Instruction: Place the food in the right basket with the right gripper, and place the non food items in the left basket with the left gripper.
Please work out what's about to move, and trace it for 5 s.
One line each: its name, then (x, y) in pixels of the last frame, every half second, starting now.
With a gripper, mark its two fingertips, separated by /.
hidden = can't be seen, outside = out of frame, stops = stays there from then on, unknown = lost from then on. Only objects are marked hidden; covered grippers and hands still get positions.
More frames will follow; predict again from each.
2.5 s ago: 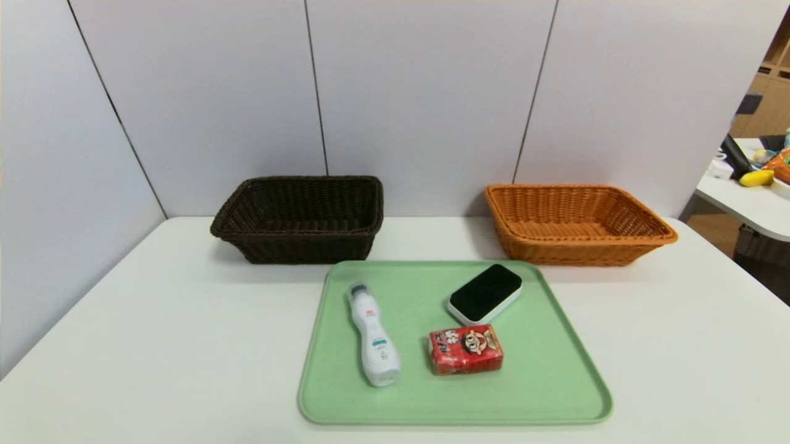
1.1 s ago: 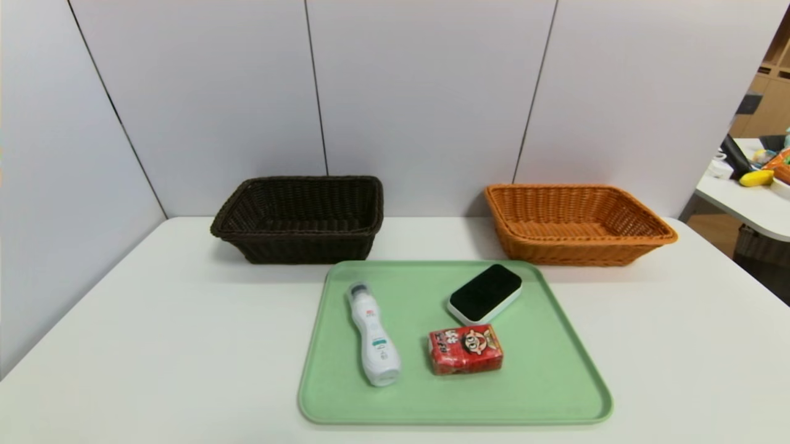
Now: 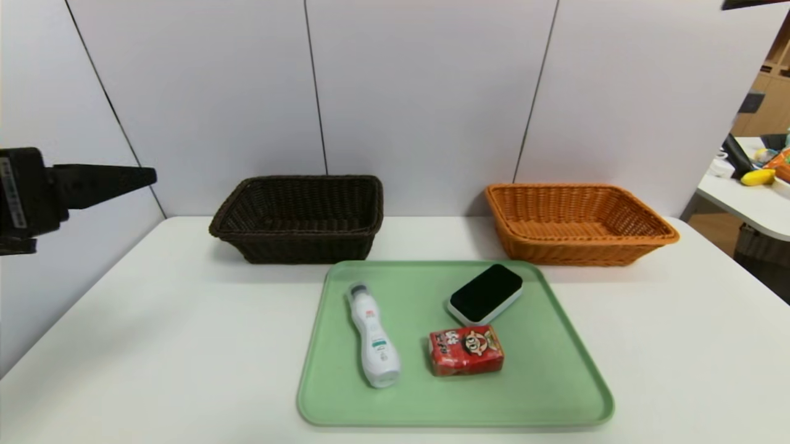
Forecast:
robot's left gripper: (60, 170)/(143, 168) (109, 219)/(187, 225) (105, 227)/(183, 236) (103, 248)/(180, 261) (93, 242)/(171, 256) (84, 246)/(162, 262) (79, 245)/(157, 262) (76, 246)/(154, 264) stops
robot's right gripper: (748, 16)/outside (541, 162)/(612, 222) (478, 243)/(542, 321) (456, 276)/(515, 354) (438, 329)/(497, 401) (440, 332)/(495, 400) (455, 316)/(504, 381) (446, 314)/(492, 376) (443, 325)/(488, 385) (442, 332)/(486, 389) (445, 344)/(474, 381)

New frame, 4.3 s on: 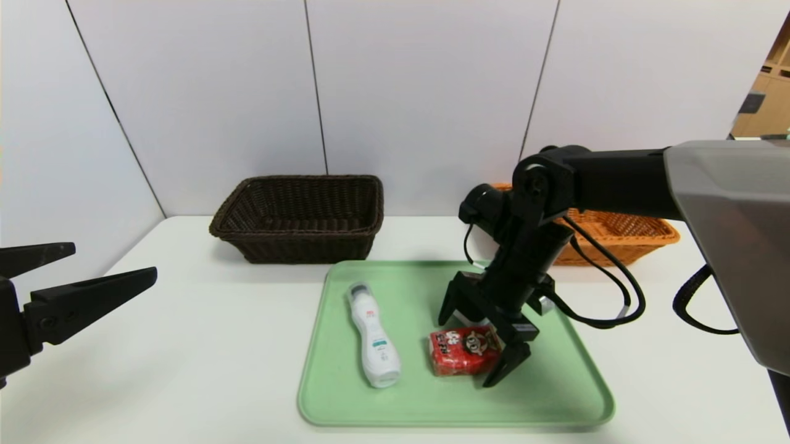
red drink carton: (467, 350) (463, 351) (461, 353) (464, 362) (487, 316) (541, 230) (584, 184) (589, 189) (587, 202) (574, 219) (569, 224)
robot's left gripper: (74, 247)/(152, 267) (73, 244)/(151, 263) (72, 243)/(151, 262) (72, 245)/(150, 264) (70, 255)/(148, 275) (70, 261)/(148, 283) (74, 263)/(152, 284) (88, 246)/(166, 263) (124, 228)/(203, 240) (129, 230)/(208, 242) (146, 225)/(222, 238)
robot's right gripper: (443, 330)/(488, 387) (442, 337)/(481, 388) (456, 359)/(468, 373) (455, 372)/(469, 387) (479, 329)/(495, 346) (535, 216)/(546, 230) (584, 171)/(594, 182) (585, 187)/(594, 196) (583, 199)/(593, 207) (571, 191)/(601, 216) (584, 163)/(635, 189)

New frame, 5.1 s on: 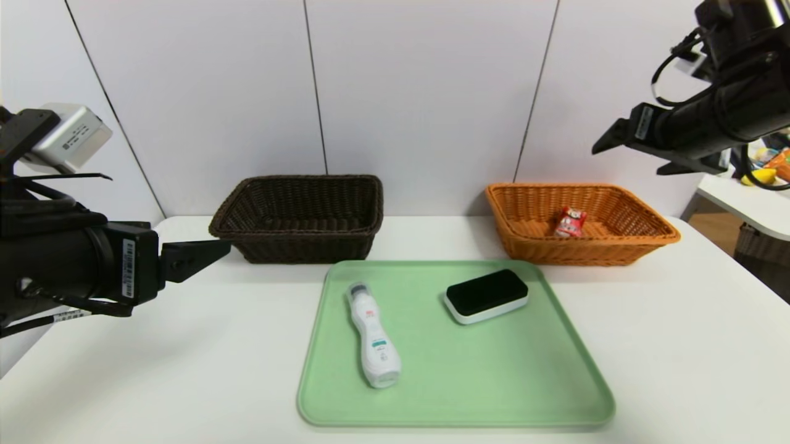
robot's left gripper: (150, 227)/(225, 241) (161, 233)/(236, 249) (205, 208)/(282, 221) (276, 244)/(354, 251) (323, 274)/(396, 279) (331, 297)/(403, 295) (332, 313)/(399, 300) (336, 327)/(402, 312) (341, 332)/(405, 318) (339, 334)/(402, 320) (351, 331)/(386, 324)
robot's right gripper: (599, 158)/(659, 176) (638, 205)/(708, 194) (667, 230)/(745, 220) (678, 244)/(759, 235) (687, 251)/(771, 246) stops

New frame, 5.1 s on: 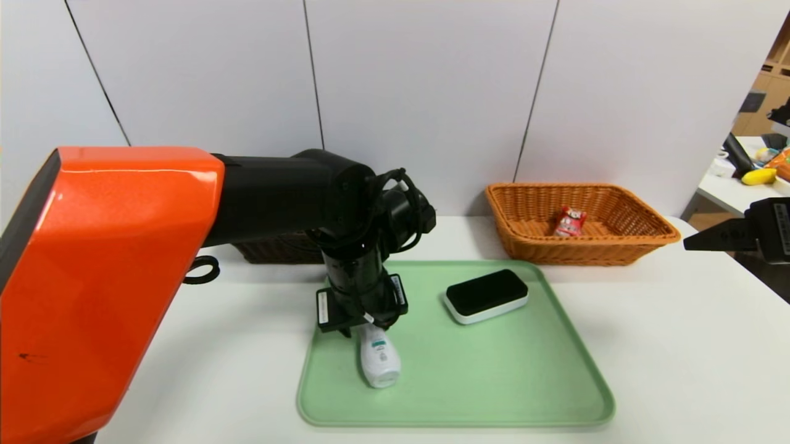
white bottle: (374, 337) (369, 338) (391, 352) (411, 349) (390, 282) (320, 166) (282, 139) (268, 162) (263, 184) (261, 205) (260, 206)
robot's left gripper: (352, 331)/(383, 324) (359, 331)/(376, 327) (371, 341)/(390, 338) (400, 345)/(420, 344) (402, 275)/(422, 274) (315, 159)/(332, 157) (271, 134)/(287, 132) (263, 163)/(278, 162) (252, 178)/(282, 177) (244, 173)/(290, 171) (307, 167)/(371, 167)
robot's right gripper: (691, 254)/(776, 250) (694, 252)/(779, 248) (692, 254)/(777, 250) (691, 259)/(776, 255) (692, 266)/(776, 262) (696, 270)/(781, 265) (700, 272)/(786, 270) (704, 267)/outside stops

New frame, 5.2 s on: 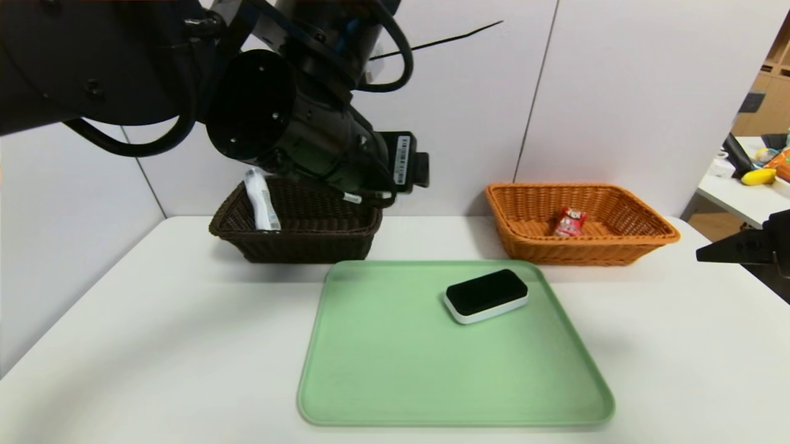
robot's left gripper: (348, 175)/(421, 178) (410, 212)/(485, 234) (448, 241)/(513, 279) (462, 270)/(520, 312) (473, 277)/(527, 320) (474, 279)/(524, 322) (468, 278)/(514, 319) (465, 279)/(510, 319) (463, 278)/(507, 317) (462, 277)/(506, 315) (462, 278)/(500, 310)
robot's right gripper: (703, 265)/outside (713, 269)/outside (717, 270)/outside (709, 274)/outside (708, 281)/outside (708, 291)/outside (712, 291)/outside (710, 295)/outside (702, 297)/(789, 296) stops

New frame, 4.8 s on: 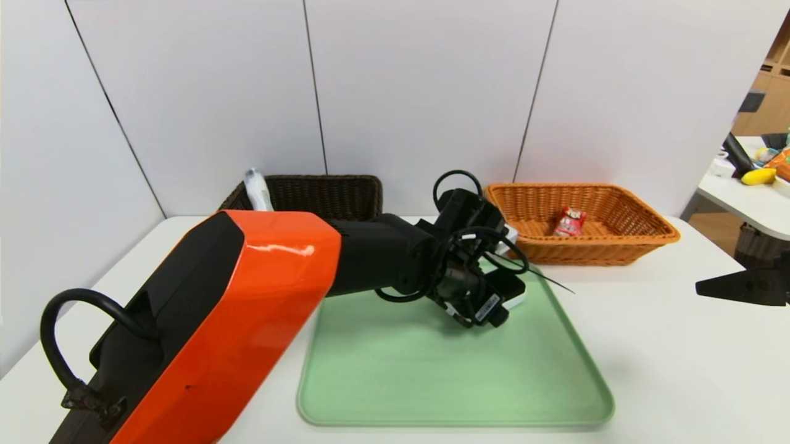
white box with black top: (486, 296) (480, 294) (480, 294) (475, 275) (481, 261) (453, 222) (387, 188) (326, 197) (322, 200) (348, 207) (352, 208)
robot's left gripper: (461, 276)/(505, 314) (468, 284)/(493, 305) (470, 281)/(495, 302) (466, 261)/(492, 279) (471, 255)/(498, 273) (456, 207)/(486, 220) (357, 169)/(383, 176) (298, 166)/(324, 169) (303, 178)/(304, 178) (306, 183)/(308, 183) (293, 169)/(294, 169)
robot's right gripper: (703, 298)/(789, 297) (700, 302)/(786, 300) (698, 302)/(783, 300) (694, 311)/(779, 308) (699, 315)/(785, 311) (704, 319)/(789, 316) (711, 326)/outside (715, 329)/outside stops

